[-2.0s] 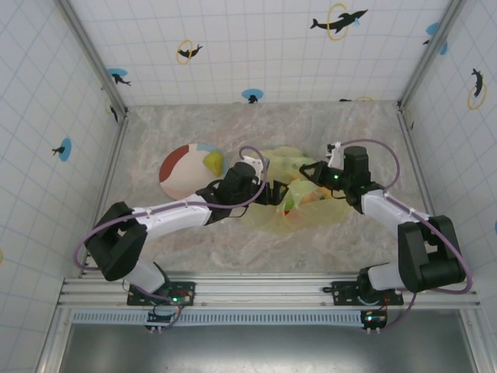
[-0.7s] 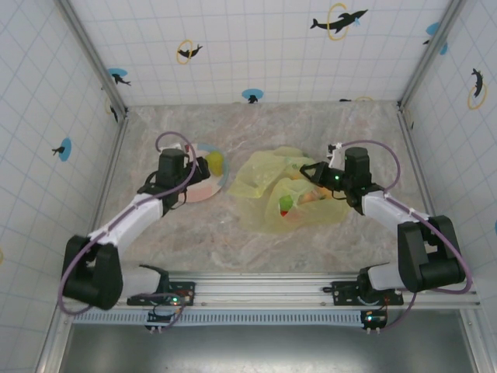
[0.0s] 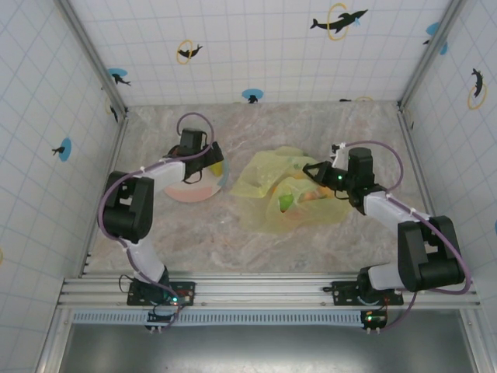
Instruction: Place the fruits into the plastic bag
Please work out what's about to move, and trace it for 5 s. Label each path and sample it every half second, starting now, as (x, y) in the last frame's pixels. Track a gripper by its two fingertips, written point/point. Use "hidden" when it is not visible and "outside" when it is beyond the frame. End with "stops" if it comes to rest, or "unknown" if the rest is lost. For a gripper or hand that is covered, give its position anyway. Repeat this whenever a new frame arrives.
yellow-green pear: (214, 162) (215, 163) (215, 163) (230, 177) (246, 190) (261, 201) (271, 180) (270, 182) (266, 189) stops
robot's left gripper: (198, 160)/(220, 151) (205, 163)/(225, 154) (208, 162)/(223, 156) (211, 179)/(225, 175) (238, 210)/(253, 214) (258, 193)/(273, 198) (263, 169)/(281, 172) (260, 180)/(281, 182) (252, 178)/(275, 182) (233, 189)/(253, 191) (234, 203)/(250, 201)

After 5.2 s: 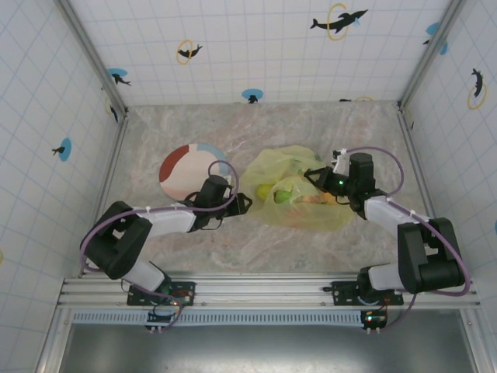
yellow-green pear: (265, 191) (265, 191) (268, 180) (272, 168) (276, 156) (277, 149) (274, 150) (270, 162) (261, 166) stops
translucent yellow plastic bag: (295, 189) (296, 189) (293, 181) (290, 172) (287, 164) (288, 157) (286, 157) (284, 163) (283, 166) stops
round green fruit: (283, 197) (283, 197) (282, 199) (280, 202) (278, 205) (274, 200) (267, 195) (265, 198) stops
robot's left gripper: (239, 204)/(251, 202) (253, 198)/(253, 198) (260, 168)/(260, 168) (260, 147)/(260, 147) (255, 149)/(255, 149) (254, 133)/(254, 133) (249, 148)/(249, 148) (238, 148)/(254, 147) (213, 148)/(237, 147) (157, 181)/(184, 171) (130, 212)/(155, 198)
robot's right gripper: (305, 174)/(305, 174) (305, 174)/(305, 174) (310, 161)/(310, 161) (318, 145)/(319, 145) (317, 152)/(317, 152) (316, 142)/(316, 142) (320, 149)/(320, 149) (318, 148)/(327, 151) (333, 132)/(348, 136) (347, 160)/(374, 168) (354, 186)/(380, 197)

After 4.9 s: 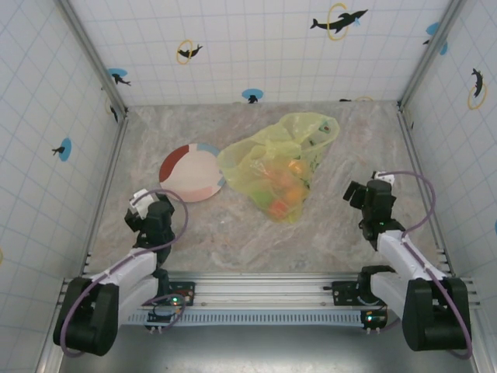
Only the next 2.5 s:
robot's left gripper: (130, 209)/(155, 194) (132, 208)/(159, 199) (142, 196)/(168, 189) (145, 195)/(172, 189) stops
robot's right gripper: (353, 183)/(379, 193) (353, 197)/(380, 206) (349, 196)/(376, 201) (348, 189)/(375, 193) stops

